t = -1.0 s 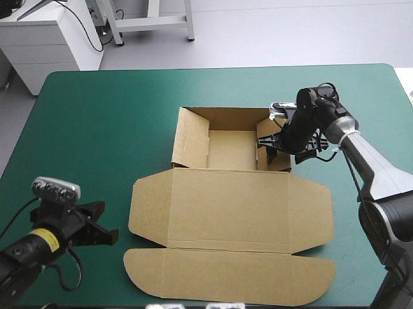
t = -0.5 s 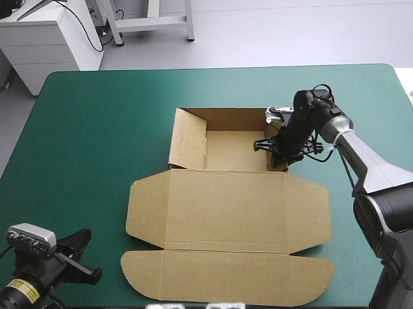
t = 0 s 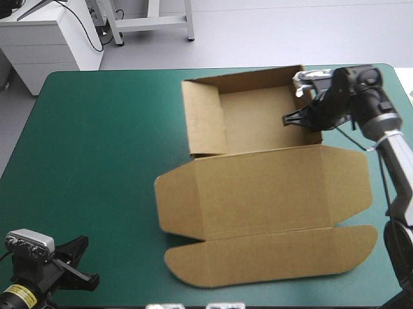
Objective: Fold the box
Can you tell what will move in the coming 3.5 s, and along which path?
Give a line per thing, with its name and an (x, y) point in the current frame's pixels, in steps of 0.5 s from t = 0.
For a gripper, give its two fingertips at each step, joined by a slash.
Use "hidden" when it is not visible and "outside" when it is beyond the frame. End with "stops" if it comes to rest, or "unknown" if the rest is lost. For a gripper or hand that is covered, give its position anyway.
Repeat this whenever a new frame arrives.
brown cardboard box: (263, 179) (333, 145) (358, 153) (351, 160) stops
right gripper: (308, 132)/(316, 131) (379, 108)/(388, 108) outside (400, 138)/(412, 151) outside outside outside (334, 278)/(352, 232)

